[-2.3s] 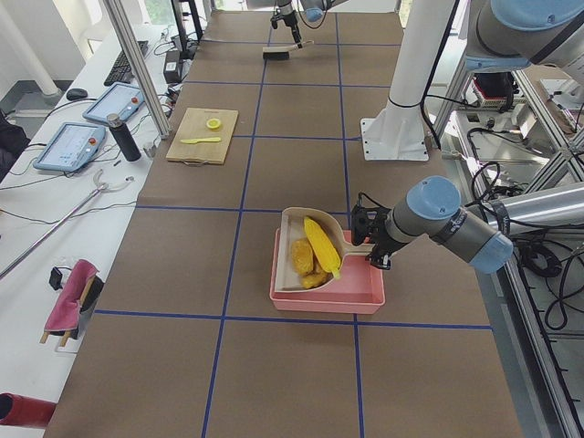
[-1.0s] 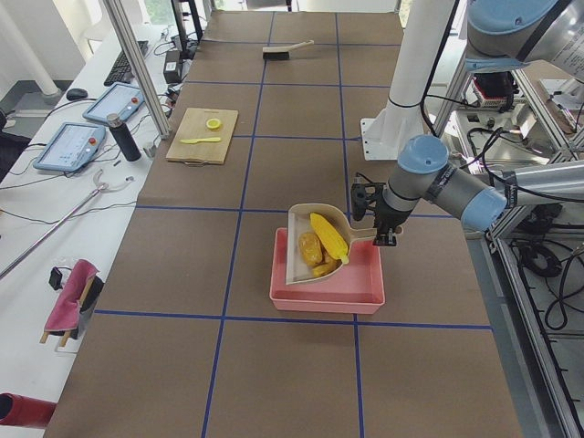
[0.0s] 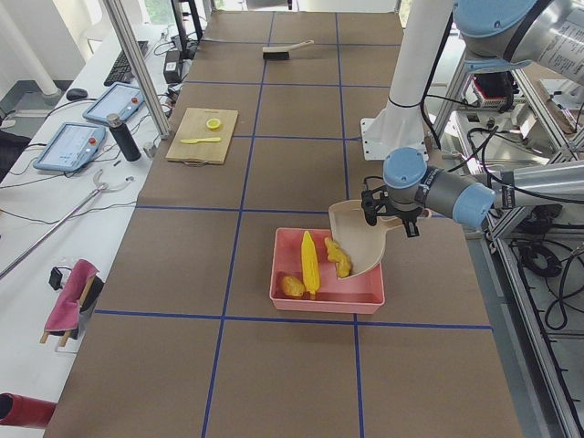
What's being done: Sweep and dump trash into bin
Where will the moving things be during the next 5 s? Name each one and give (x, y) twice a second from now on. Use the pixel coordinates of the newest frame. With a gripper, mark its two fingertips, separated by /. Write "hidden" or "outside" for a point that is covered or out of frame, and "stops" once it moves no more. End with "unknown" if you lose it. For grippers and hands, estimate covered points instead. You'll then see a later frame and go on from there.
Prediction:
beige dustpan: (361, 235) (366, 234) (364, 231) (361, 229) (344, 222) (309, 209) (273, 197) (265, 180) (277, 166) (295, 156) (307, 152)
yellow ginger root: (338, 256) (336, 278) stops
robot's left gripper: (408, 224)/(408, 223) (413, 221)/(413, 221) (414, 217)/(414, 217) (413, 213)/(413, 213) (401, 209)/(401, 208) (362, 209)/(362, 209) (317, 215)/(317, 215) (293, 206)/(293, 206) (294, 192)/(294, 192) (299, 178)/(300, 178) (307, 173)/(307, 173)

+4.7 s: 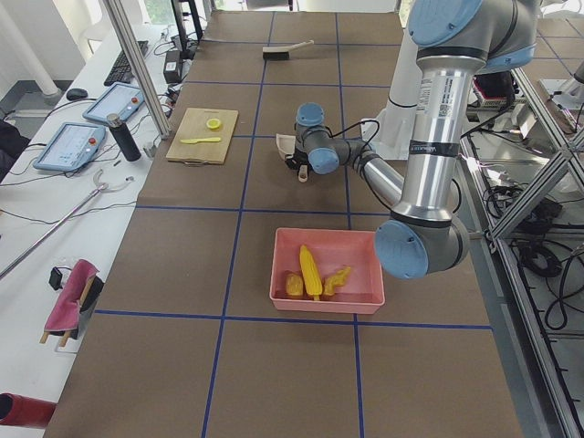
beige dustpan: (301, 152) (309, 152) (313, 154) (316, 156) stops
robot's left gripper: (302, 175)/(302, 175) (308, 173)/(309, 173) (313, 176)/(313, 176) (317, 180)/(317, 180) (316, 179)/(316, 179) (305, 174)/(320, 175) (289, 165)/(312, 161) (271, 182)/(290, 170) (265, 206)/(277, 186) (259, 254)/(259, 225) (260, 293)/(253, 262)

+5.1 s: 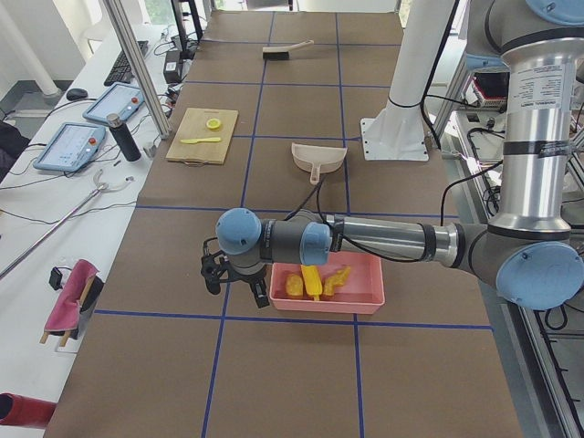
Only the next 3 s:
robot's left gripper: (262, 297)/(254, 266) (265, 312)/(256, 281) (263, 321)/(255, 289) stops

